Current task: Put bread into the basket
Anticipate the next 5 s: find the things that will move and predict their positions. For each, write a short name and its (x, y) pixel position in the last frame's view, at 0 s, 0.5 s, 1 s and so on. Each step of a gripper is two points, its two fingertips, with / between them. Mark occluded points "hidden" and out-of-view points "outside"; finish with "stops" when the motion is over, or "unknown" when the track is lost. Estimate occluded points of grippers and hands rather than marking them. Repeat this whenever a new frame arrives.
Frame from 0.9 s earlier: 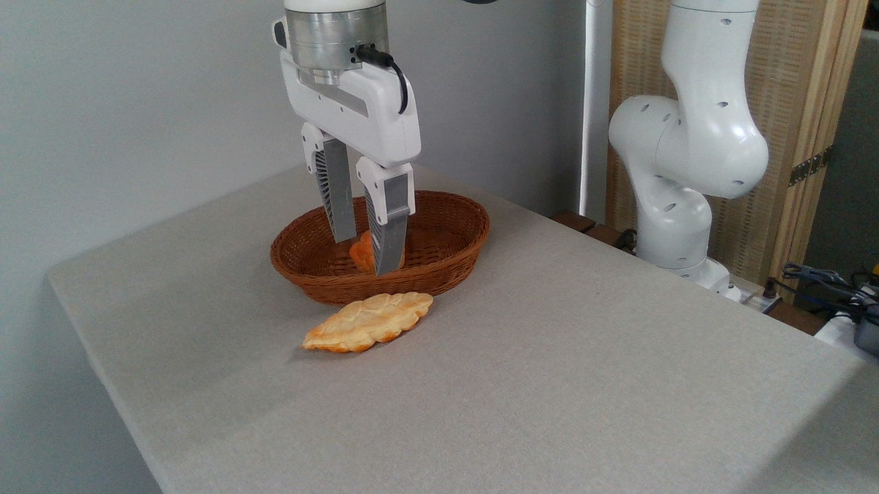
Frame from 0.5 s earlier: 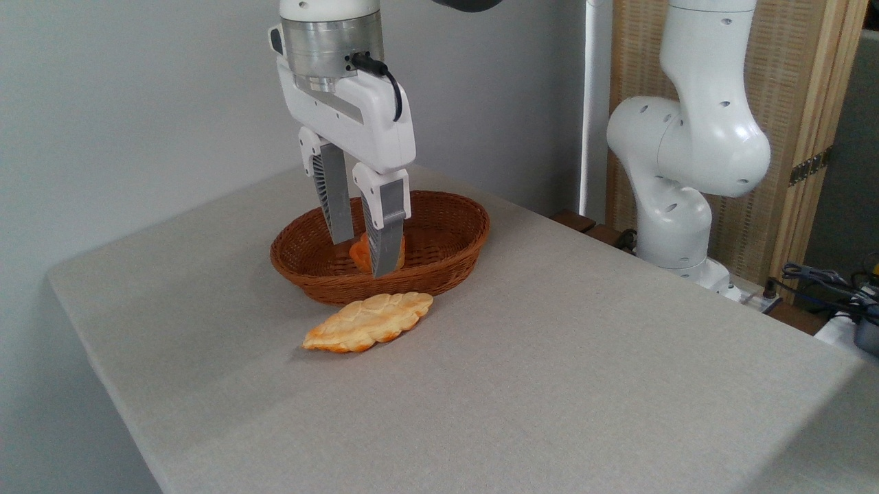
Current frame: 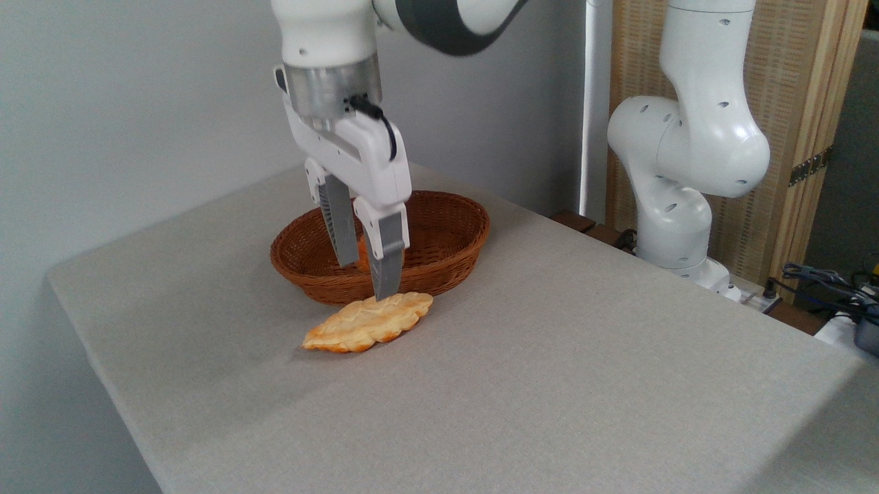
leaf-shaped golden bread: (368, 321) (368, 321) (368, 321) (368, 321) (368, 321) (365, 321) (363, 321) (359, 306) (377, 251) (405, 225) (412, 228)
robot gripper: (349, 263)/(386, 296) (333, 299)/(367, 334) (317, 314)/(350, 354) (317, 314)/(350, 354) (324, 322)/(353, 361) (323, 321)/(347, 354) (322, 319)/(340, 346) (318, 301)/(333, 324) (339, 248)/(352, 269) (371, 218)/(381, 235) (375, 207)/(384, 227)

